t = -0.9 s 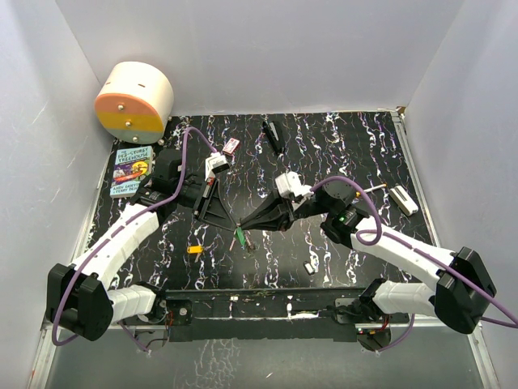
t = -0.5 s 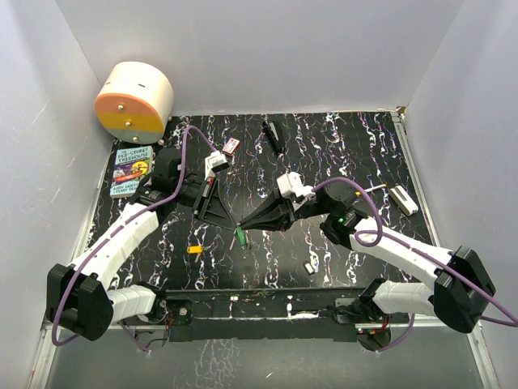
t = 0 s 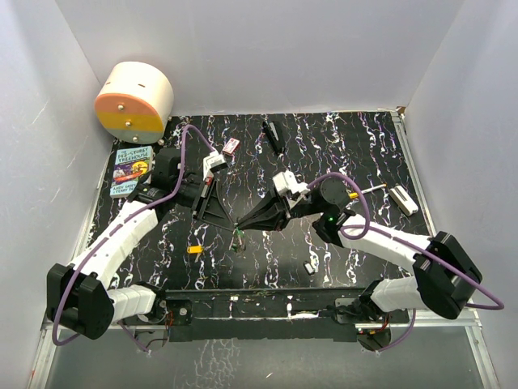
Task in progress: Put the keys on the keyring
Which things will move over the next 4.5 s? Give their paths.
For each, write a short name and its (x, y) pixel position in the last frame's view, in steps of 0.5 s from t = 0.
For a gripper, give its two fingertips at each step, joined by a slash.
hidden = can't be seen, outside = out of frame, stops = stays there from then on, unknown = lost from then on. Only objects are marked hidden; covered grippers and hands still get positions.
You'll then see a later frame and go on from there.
metal keyring with green-tagged keys: (239, 237) (239, 235) (237, 233) (238, 230) (240, 225) (258, 211) (248, 223) stops
robot's left gripper: (235, 228)/(235, 228) (234, 226)/(234, 226) (233, 226)/(233, 226) (235, 223)/(235, 223) (240, 210)/(237, 208) (235, 190)/(231, 187) (217, 159)/(212, 159) (212, 137)/(212, 141) (201, 162)/(211, 165) (182, 168)/(204, 171)
robot's right gripper: (238, 226)/(238, 225) (237, 224)/(237, 223) (235, 223)/(234, 222) (239, 223)/(238, 222) (240, 208)/(240, 207) (254, 192)/(254, 192) (238, 212)/(238, 212) (230, 205)/(233, 202) (258, 183)/(267, 178) (294, 171)/(320, 168)

